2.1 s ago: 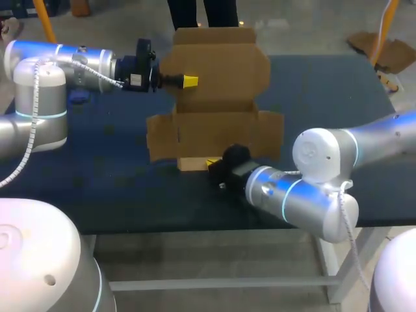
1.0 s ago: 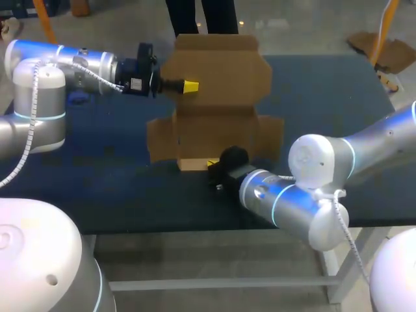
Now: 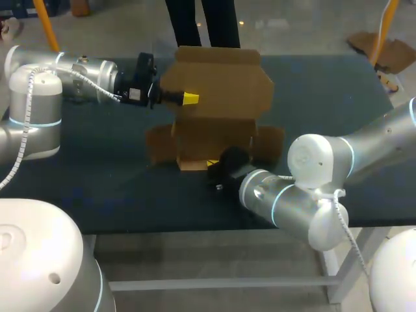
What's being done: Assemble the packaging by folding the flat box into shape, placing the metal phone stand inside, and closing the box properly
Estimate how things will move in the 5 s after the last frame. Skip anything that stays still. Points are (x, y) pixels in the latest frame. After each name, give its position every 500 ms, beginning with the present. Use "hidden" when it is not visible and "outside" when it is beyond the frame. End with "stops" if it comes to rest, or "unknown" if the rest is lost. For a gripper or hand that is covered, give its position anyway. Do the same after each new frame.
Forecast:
brown cardboard box: (215, 109) (216, 114) (216, 118) stops
robot's left gripper: (193, 97) (194, 105) (192, 114) (192, 117) stops
robot's right gripper: (213, 165) (213, 165) (213, 165) (213, 165) (213, 165) (213, 165) (213, 166) (221, 174) (239, 185) (259, 192) (280, 197)

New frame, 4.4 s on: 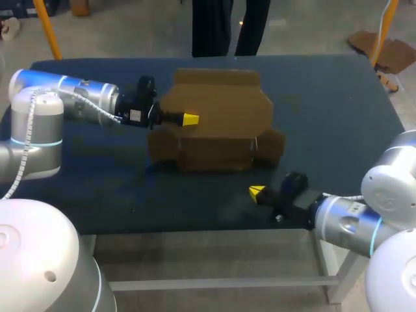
robot's right gripper: (256, 191) (275, 197) (293, 193) (304, 184) (303, 169) (292, 158) (284, 150) (278, 149) (275, 152) (271, 155) (267, 158)

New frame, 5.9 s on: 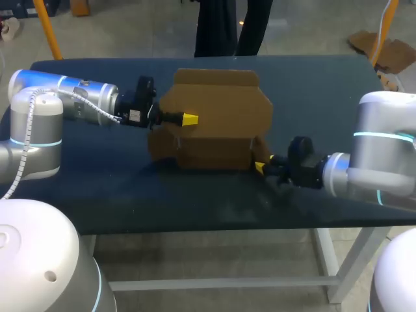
robot's right gripper: (264, 163) (262, 163) (261, 167) (262, 168) (267, 165) (269, 169) (279, 171) (289, 173) (291, 173) (281, 175) (272, 173)

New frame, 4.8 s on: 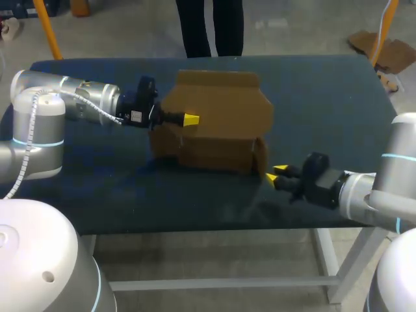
robot's right gripper: (276, 173) (264, 172) (266, 170) (273, 167) (265, 167) (258, 167) (253, 166) (254, 167) (257, 170) (273, 170) (274, 166)

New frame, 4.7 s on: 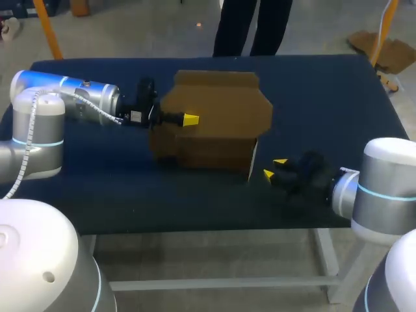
robot's right gripper: (275, 168) (271, 164) (265, 161) (259, 156) (256, 154) (255, 153) (254, 152) (252, 148) (251, 146) (250, 144) (249, 140)

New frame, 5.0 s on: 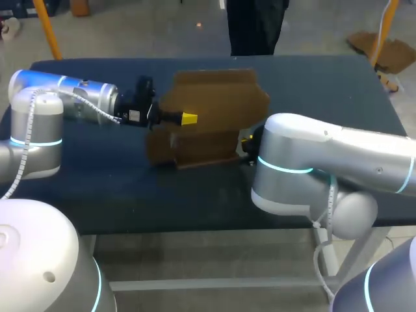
brown cardboard box: (208, 118) (208, 120) (210, 126) (220, 134) (230, 137) (238, 133) (246, 127) (248, 114) (245, 105) (236, 102) (229, 99)
robot's left gripper: (191, 118) (191, 115) (187, 109) (166, 111) (147, 111) (133, 112) (127, 116) (124, 116) (123, 114) (118, 114) (118, 114)
robot's right gripper: (249, 140) (248, 140) (248, 141) (258, 138) (264, 137) (267, 136) (268, 135) (265, 134) (264, 135) stops

